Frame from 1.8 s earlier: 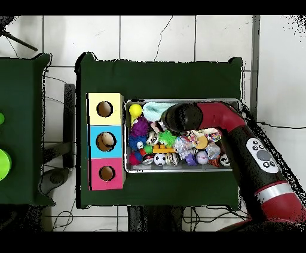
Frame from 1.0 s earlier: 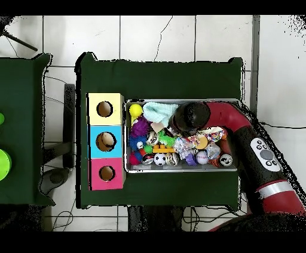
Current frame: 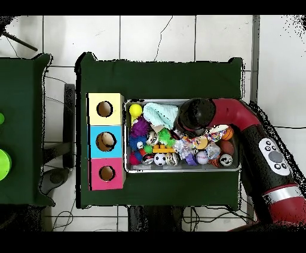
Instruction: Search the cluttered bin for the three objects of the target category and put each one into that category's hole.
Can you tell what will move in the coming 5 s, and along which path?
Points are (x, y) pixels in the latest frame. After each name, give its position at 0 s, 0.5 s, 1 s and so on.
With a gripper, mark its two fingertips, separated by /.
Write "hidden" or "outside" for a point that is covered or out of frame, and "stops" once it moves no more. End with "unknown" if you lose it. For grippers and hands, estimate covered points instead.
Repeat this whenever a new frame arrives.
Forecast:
gripper: (175, 136)/(180, 129) (177, 138)/(183, 131) (182, 137)/(188, 130) (184, 136)/(190, 129) (180, 137)/(187, 130) (177, 136)/(183, 130) (174, 135)/(180, 129) (174, 130)/(180, 124) (174, 125)/(181, 119) (177, 124)/(183, 118) (185, 127)/(191, 121)

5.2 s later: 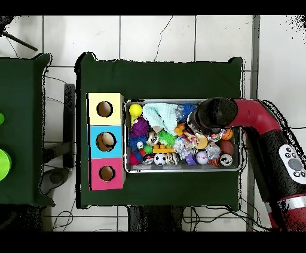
gripper: (187, 129)/(194, 123) (192, 135)/(198, 129) (187, 144)/(193, 138) (182, 149)/(187, 143) (176, 152)/(181, 145) (176, 149)/(182, 143) (178, 147)/(183, 141) (186, 141)/(192, 135) (188, 132)/(195, 126) (183, 136)/(189, 129) (179, 143)/(184, 136)

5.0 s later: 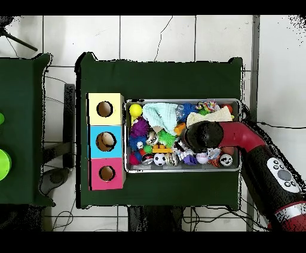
gripper: (177, 144)/(183, 138) (172, 148)/(178, 142) (170, 149)/(175, 143) (170, 145)/(170, 145) (170, 145)/(170, 145) (177, 141)/(177, 141) (180, 140)/(180, 140) (180, 140)/(180, 140) (181, 140)/(181, 140) (179, 144)/(184, 138) (176, 142)/(182, 135)

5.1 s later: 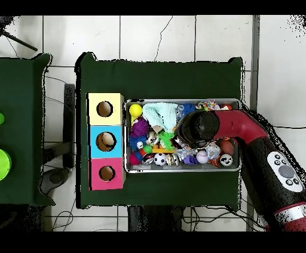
gripper: (176, 142)/(182, 135) (172, 144)/(178, 137) (172, 141)/(178, 134) (176, 138)/(182, 131) (181, 137)/(185, 129) (183, 138)/(188, 131) (189, 141)/(194, 134) (190, 149)/(195, 142) (187, 160)/(192, 153) (184, 165)/(188, 158) (182, 167)/(186, 160)

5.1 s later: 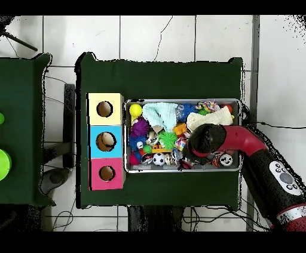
gripper: (181, 166)/(185, 159) (178, 163)/(182, 155) (181, 155)/(186, 148) (188, 145)/(193, 138) (194, 149)/(200, 142) (197, 166)/(206, 159) (180, 179)/(191, 176) (167, 180)/(178, 180) (167, 179)/(177, 180) (166, 182)/(175, 183) (163, 187)/(172, 188)

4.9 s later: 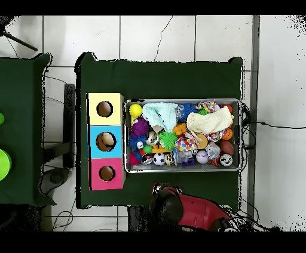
gripper: (164, 186)/(173, 187) (165, 185)/(174, 186) (169, 181)/(178, 182) (171, 173)/(181, 174) (171, 168)/(180, 169) (168, 168)/(177, 169) (168, 168)/(177, 169) (168, 168)/(177, 168) (168, 165)/(177, 165) (170, 163)/(179, 162) (169, 163)/(178, 163)

